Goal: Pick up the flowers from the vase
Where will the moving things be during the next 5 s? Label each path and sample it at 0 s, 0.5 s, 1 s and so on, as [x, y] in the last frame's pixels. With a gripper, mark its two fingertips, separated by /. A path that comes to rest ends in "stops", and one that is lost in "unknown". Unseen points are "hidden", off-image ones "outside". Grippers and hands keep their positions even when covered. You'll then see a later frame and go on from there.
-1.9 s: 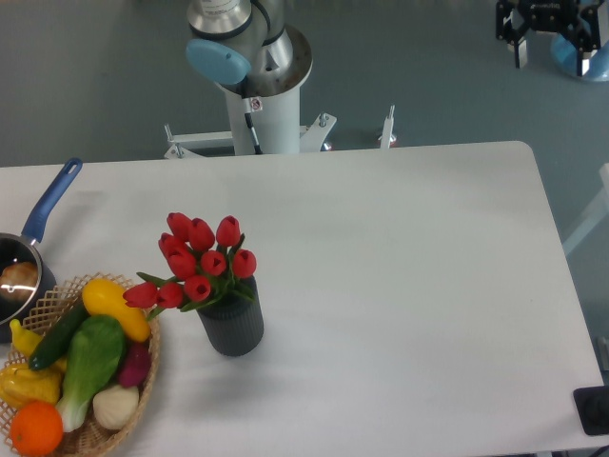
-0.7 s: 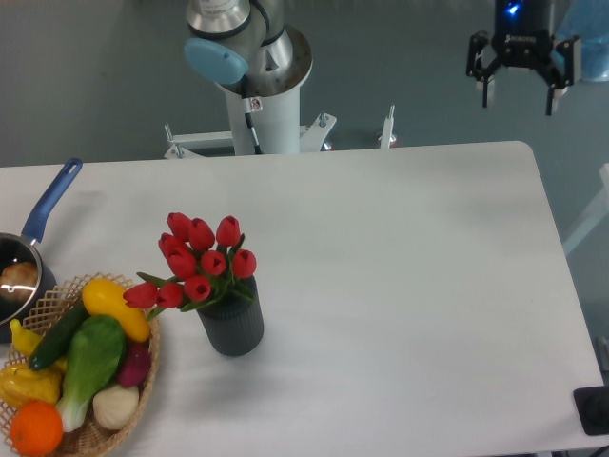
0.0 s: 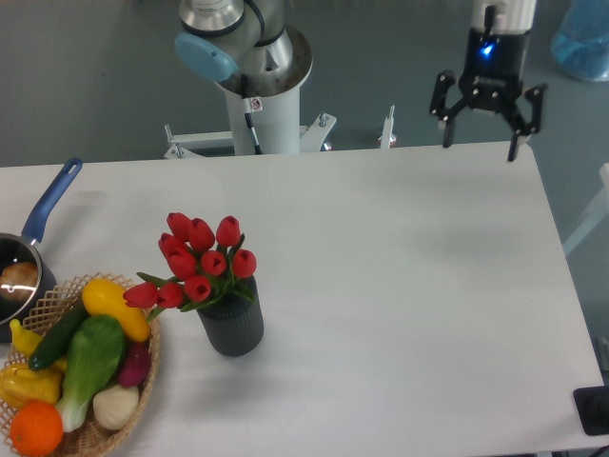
gripper: [508, 159]/[448, 147] [460, 199]/[401, 180] [394, 232]/[341, 203] [331, 253]/[286, 216] [285, 266]/[247, 224] [267, 272]/[230, 228] [265, 276]/[227, 231] [264, 289]/[226, 245] [260, 302]/[222, 257] [244, 312]/[209, 265] [240, 314]/[208, 271]

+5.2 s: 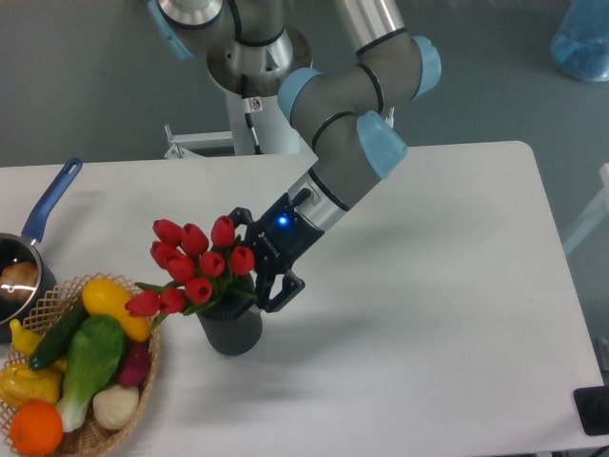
red tulip bouquet: [198, 276] [198, 284] [195, 284] [192, 282] [189, 274] [199, 256] [209, 236] [204, 218] [209, 192] [215, 167] [236, 148]
gripper: [237, 315]/[207, 272] [231, 313]/[207, 279] [224, 308]/[207, 283] [218, 301]/[207, 284] [210, 293]/[199, 276] [216, 278]/[204, 261] [230, 266]/[216, 249] [221, 252]/[207, 235] [227, 223]/[211, 206] [229, 202]/[213, 186] [240, 185]/[224, 171]

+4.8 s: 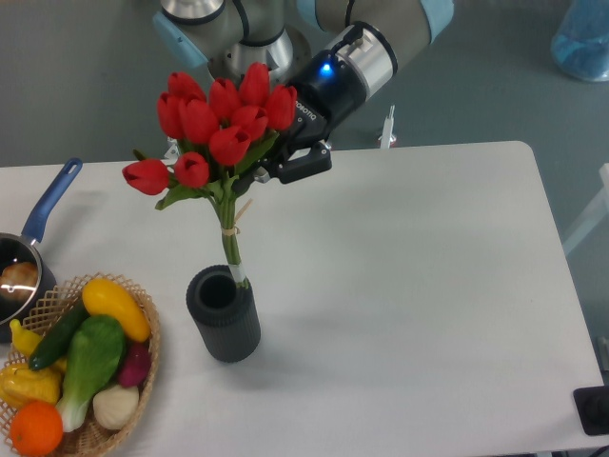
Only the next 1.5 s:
red tulip bouquet: [218, 152] [272, 138] [406, 136] [473, 150]
gripper: [232, 187]/[216, 172] [277, 176]/[259, 163] [432, 172]/[409, 162] [490, 191]/[467, 182]

